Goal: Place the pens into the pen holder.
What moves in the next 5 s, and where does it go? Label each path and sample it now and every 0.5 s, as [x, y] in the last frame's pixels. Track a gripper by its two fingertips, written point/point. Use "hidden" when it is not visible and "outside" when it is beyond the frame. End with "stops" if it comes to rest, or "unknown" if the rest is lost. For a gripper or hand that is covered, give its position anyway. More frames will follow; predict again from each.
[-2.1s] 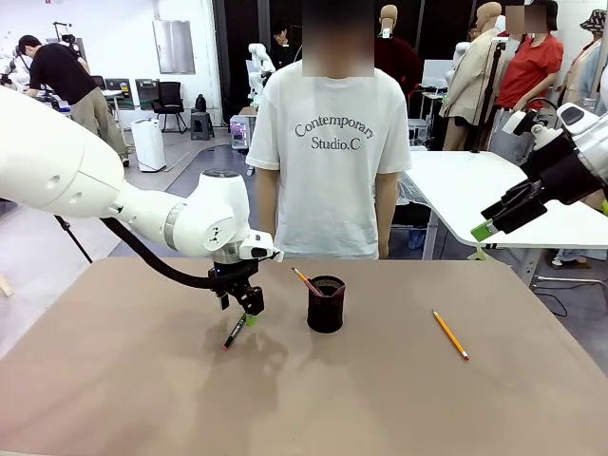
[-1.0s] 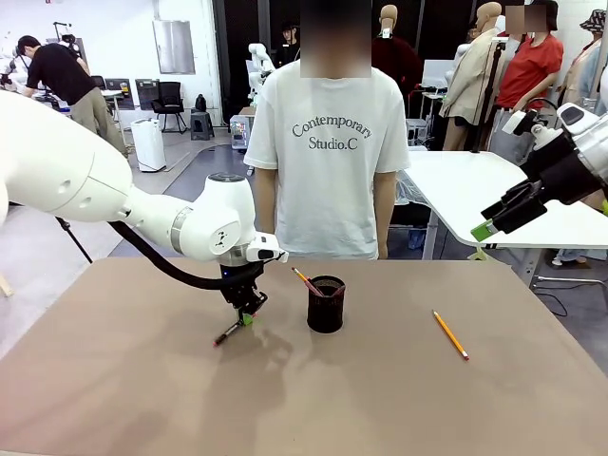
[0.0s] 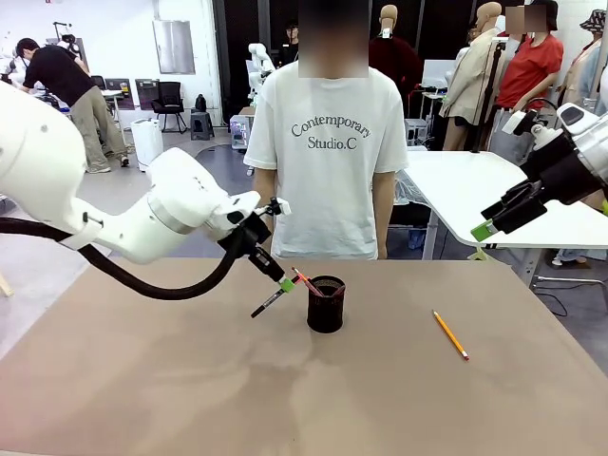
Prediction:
black pen with pink cap: [276, 295] [284, 263] [291, 232] [292, 225] [306, 235] [325, 249] [333, 258] [330, 280] [328, 294] stops
robot's left gripper: [292, 287]/[291, 286] [299, 254]/[298, 252] [297, 218]/[296, 215] [297, 213]/[296, 210] [309, 226]/[309, 223] [329, 237]/[329, 234] [338, 249]/[338, 246] [338, 251]/[338, 246] [335, 257]/[334, 241] [331, 261]/[331, 239] [324, 270]/[324, 248]

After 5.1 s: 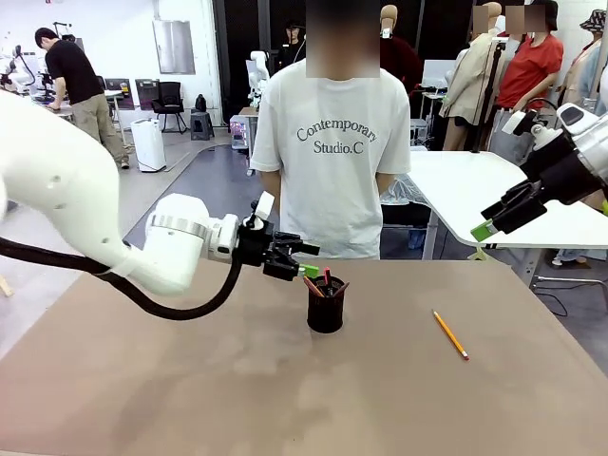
robot's left gripper: [319, 273]/[320, 250] [286, 287]/[289, 267] [247, 279]/[246, 258] [226, 256]/[219, 233] stops
robot's right gripper: [485, 218]/[475, 235] [485, 218]/[474, 236] [485, 218]/[475, 236] [485, 218]/[475, 236] [485, 218]/[475, 236] [485, 218]/[475, 236] [485, 218]/[475, 236] [485, 218]/[475, 236] [485, 218]/[475, 236] [457, 240]/[440, 253] [475, 253]/[449, 268]

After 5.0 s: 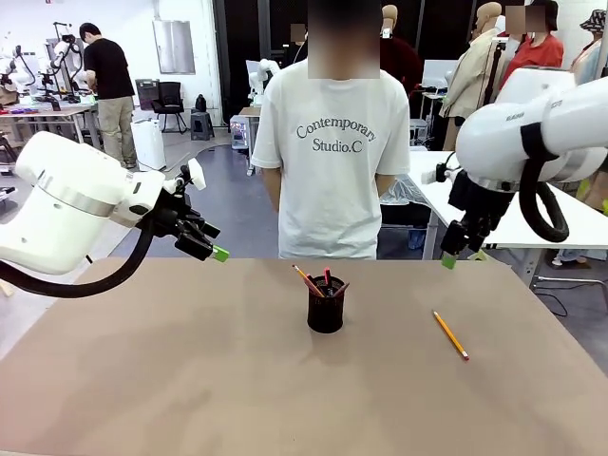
robot's right gripper: [475, 253]/[449, 268] [471, 275]/[444, 290] [470, 275]/[443, 291] [474, 278]/[438, 287] [471, 301]/[433, 308] [462, 307]/[425, 310] [459, 311]/[422, 313] [459, 312]/[421, 314] [459, 316]/[422, 317] [461, 317]/[424, 318] [453, 317]/[430, 318]

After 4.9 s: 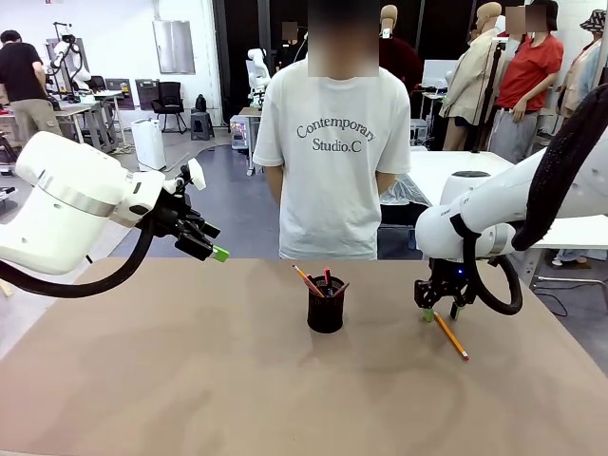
yellow pencil: [450, 334] [450, 333] [450, 331] [439, 313] [412, 272] [406, 246] [406, 241] [389, 233] [362, 215] [337, 214] [321, 224]
robot's right gripper: [455, 317]/[429, 318] [445, 319]/[438, 319] [444, 319]/[439, 319] [429, 302]/[424, 302] [402, 252]/[398, 250] [397, 220]/[394, 220] [398, 218]/[395, 219] [386, 213]/[384, 213] [357, 181]/[356, 182] [330, 189]/[329, 191] [312, 201]/[312, 204]

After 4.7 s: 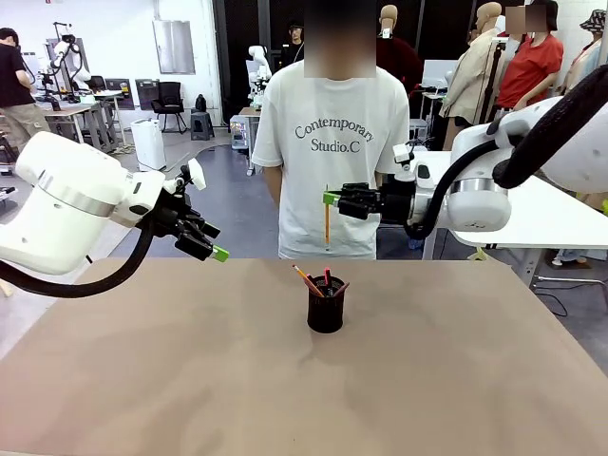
yellow pencil: [327, 218] [317, 228] [324, 250] [325, 267] [325, 271] [325, 272] [321, 282] [317, 294] stops
robot's right gripper: [320, 194]/[319, 197] [311, 204]/[311, 207] [315, 226]/[315, 228] [315, 244]/[316, 246] [315, 247]/[316, 249] [315, 247]/[316, 249] [316, 247]/[317, 250] [318, 244]/[321, 253] [321, 243]/[325, 255] stops

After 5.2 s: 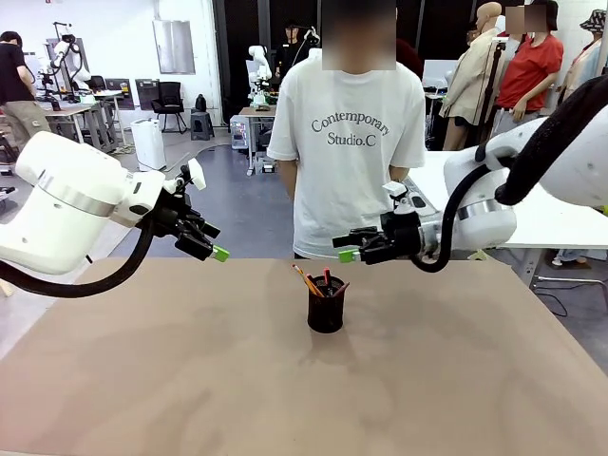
robot's right gripper: [331, 244]/[337, 256] [370, 236]/[378, 248] [407, 219]/[416, 234] [427, 206]/[434, 223] stops

